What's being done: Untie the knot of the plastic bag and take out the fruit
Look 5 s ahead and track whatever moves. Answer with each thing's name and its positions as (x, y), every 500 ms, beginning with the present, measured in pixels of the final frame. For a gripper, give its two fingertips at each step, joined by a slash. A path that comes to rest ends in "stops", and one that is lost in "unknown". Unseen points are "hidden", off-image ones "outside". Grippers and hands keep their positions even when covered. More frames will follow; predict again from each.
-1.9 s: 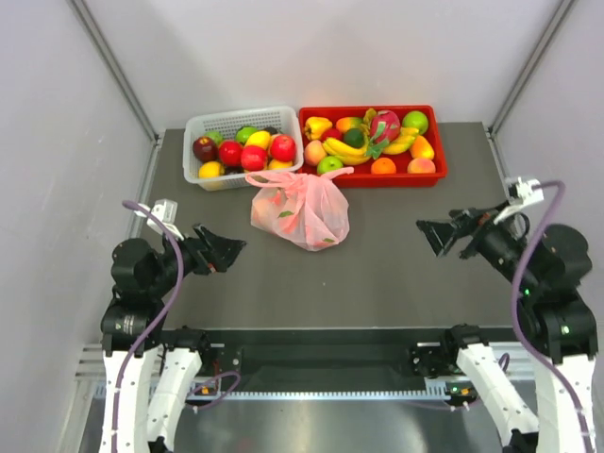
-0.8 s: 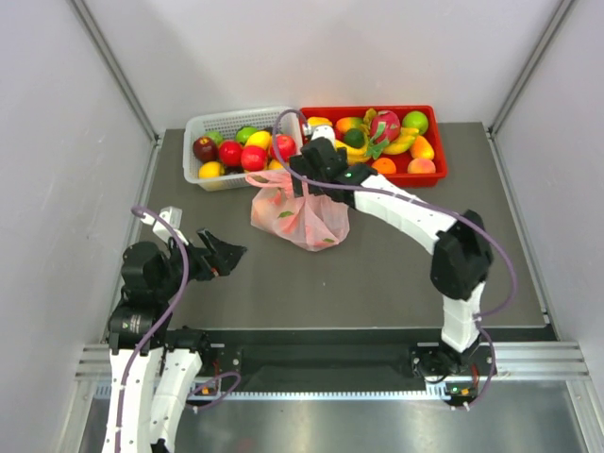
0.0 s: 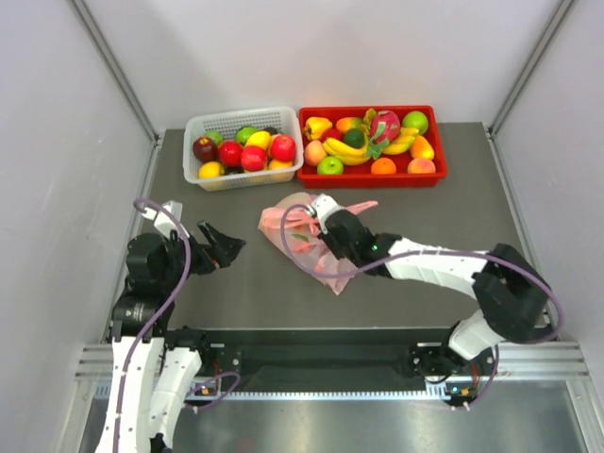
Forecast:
pink plastic bag: (310, 241) (314, 252) (310, 259) (309, 259) (303, 251) (295, 232) (296, 236) (295, 238) (293, 241) (305, 227) (306, 233)
red-orange mango: hidden hidden hidden hidden hidden hidden hidden hidden hidden (323, 214) (332, 225)
robot's left gripper: (219, 247)/(243, 240) (236, 232)/(259, 222) (270, 228)/(296, 220) (294, 232)/(302, 230) (274, 214)/(274, 214) (248, 201)/(248, 201) (254, 208)/(254, 208) (259, 208)/(259, 208) (258, 211)/(258, 211) (252, 202)/(252, 202) (251, 185)/(251, 185)
robot's right gripper: (333, 238)/(333, 238) (337, 257)/(337, 257) (322, 262)/(322, 262) (318, 262)/(318, 262) (335, 245)/(335, 245) (366, 227)/(370, 225) (336, 231)/(370, 214) (305, 230)/(336, 210) (325, 230)/(335, 224) (376, 209)/(376, 209) (370, 181)/(370, 181)

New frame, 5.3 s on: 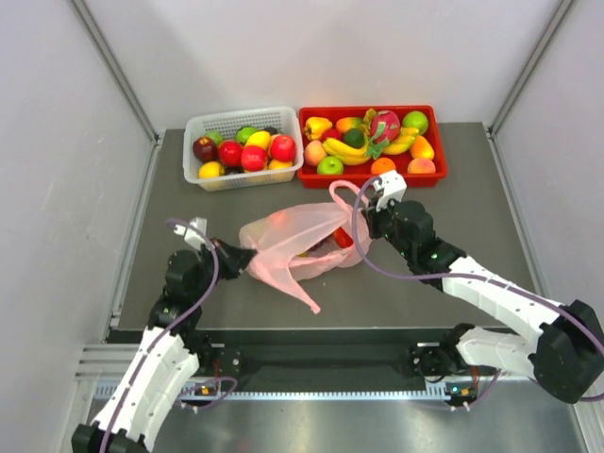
pink plastic bag: (302, 243) (302, 246) (301, 247) (301, 248) (299, 241) (289, 222) (274, 223) (267, 239) (271, 243) (268, 247) (266, 251)
bunch of purple grapes: (317, 241) (315, 237) (314, 236) (312, 237) (308, 230) hidden hidden hidden hidden hidden hidden
red-orange mango: (341, 235) (341, 234) (339, 236) (337, 238) hidden hidden hidden (292, 228) (291, 230) stops
robot's left gripper: (254, 249)/(254, 249) (237, 226)/(261, 223) (280, 226)/(309, 239) (273, 211)/(302, 226) (292, 209)/(292, 209) (270, 158)/(270, 158) (251, 170)/(251, 170) (289, 210)/(289, 210) (284, 228)/(284, 228) (278, 229)/(278, 229) (279, 241)/(279, 241)
robot's right gripper: (364, 209)/(364, 209) (354, 217)/(354, 217) (341, 214)/(341, 214) (338, 224)/(339, 223) (340, 223)/(366, 204) (363, 213)/(397, 204) (358, 218)/(391, 209) (341, 229)/(369, 213) (305, 253)/(308, 248) (287, 252)/(287, 252) (303, 244)/(303, 244)

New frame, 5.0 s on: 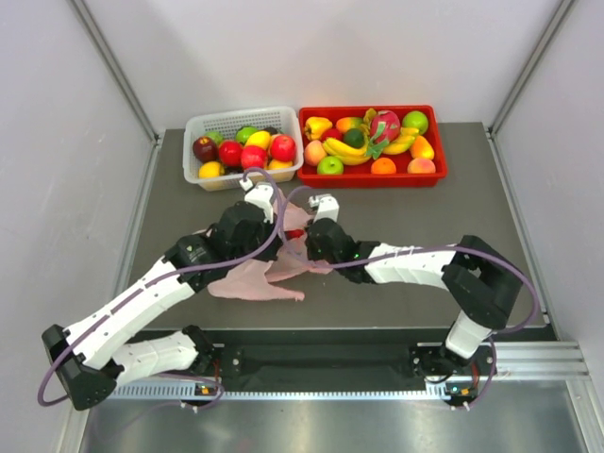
pink plastic bag: (266, 251) (281, 258) stops
robot's left gripper: (280, 242)/(280, 242) (290, 255)/(290, 255) (298, 250)/(298, 250) (268, 250)/(268, 250) (260, 271)/(260, 271) (266, 275)/(266, 275) (268, 275)/(268, 275) (272, 278)/(272, 278) (274, 285)/(274, 285) stops
robot's right gripper: (307, 241)/(307, 241) (360, 223)/(361, 223) (377, 220)/(382, 220) (303, 258)/(315, 246) (277, 261)/(301, 244) (284, 282)/(311, 267) (305, 262)/(305, 262) (319, 246)/(325, 243) (293, 280)/(306, 270) (284, 275)/(307, 256) (285, 261)/(306, 245)

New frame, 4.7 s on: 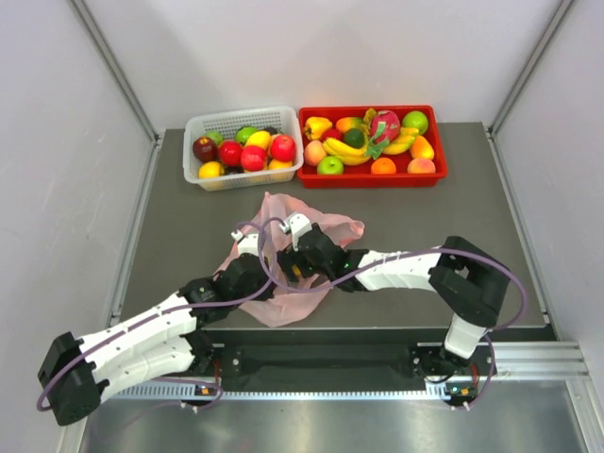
yellow-green mango: (295, 267) (299, 256) (305, 255) (324, 267) (370, 179) (418, 151) (422, 145) stops
robot's left gripper: (274, 283)/(274, 283) (273, 284)/(273, 284) (274, 284)/(274, 284) (274, 274)/(274, 274) (277, 271)/(277, 271) (279, 267)/(279, 267) (279, 268)/(279, 268) (279, 268)/(279, 268) (279, 266)/(279, 266) (278, 266)/(278, 266) (273, 264)/(273, 264)
robot's right gripper: (284, 268)/(307, 249) (289, 256)/(307, 243) (300, 255)/(318, 242) (330, 278)/(346, 263) (371, 190)/(395, 184) (418, 156)/(439, 162) (410, 148)/(434, 152) (414, 147)/(445, 153) (381, 195)/(414, 192) (325, 268)/(348, 250) (289, 245)/(306, 237)

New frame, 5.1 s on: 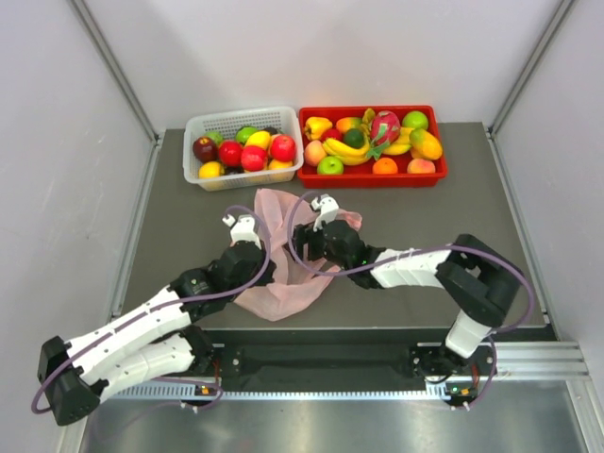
bunch of purple grapes: hidden hidden hidden (306, 240) (309, 249) (316, 255) (329, 230) (342, 211) (374, 152) (372, 142) (371, 154)
robot's left gripper: (273, 264)/(273, 264) (276, 268)/(276, 268) (283, 271)/(283, 271) (281, 270)/(281, 270) (280, 269)/(280, 269) (286, 262)/(286, 262) (288, 258)/(288, 258) stops
robot's right gripper: (285, 244)/(305, 236) (275, 231)/(300, 231) (278, 221)/(289, 222) (305, 234)/(308, 234) (314, 250)/(317, 249) (318, 258)/(321, 256) (326, 228)/(329, 225) (349, 194)/(352, 191) (380, 128)/(384, 127) (368, 117)/(376, 117) (366, 115)/(394, 116)

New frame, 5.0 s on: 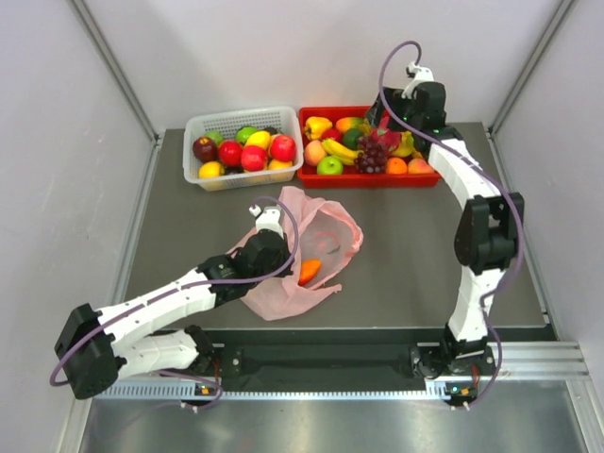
pink plastic bag: (297, 253) (297, 253) (292, 257) (291, 260) (290, 262) (290, 262) (290, 262) (294, 254) stops
red-orange mango: (308, 271) (308, 271) (306, 273) (304, 276) (303, 279) (314, 278) (331, 276) (343, 261) (307, 264) (302, 269) (304, 268)
robot's left gripper: (292, 258)/(292, 258) (292, 257)/(292, 257) (290, 264)/(290, 264) (283, 270)/(283, 270) (278, 277)/(278, 277) (275, 279)/(275, 279) (275, 279)/(275, 279) (276, 277)/(276, 277) (281, 278)/(281, 278) stops
robot's right gripper: (366, 115)/(394, 116) (376, 151)/(406, 148) (318, 262)/(335, 241) (307, 281)/(325, 258) (289, 279)/(304, 250) (291, 282)/(306, 255) (311, 277)/(332, 255) (317, 252)/(344, 237) (312, 246)/(339, 233) (297, 256)/(321, 240) (294, 266)/(321, 257)

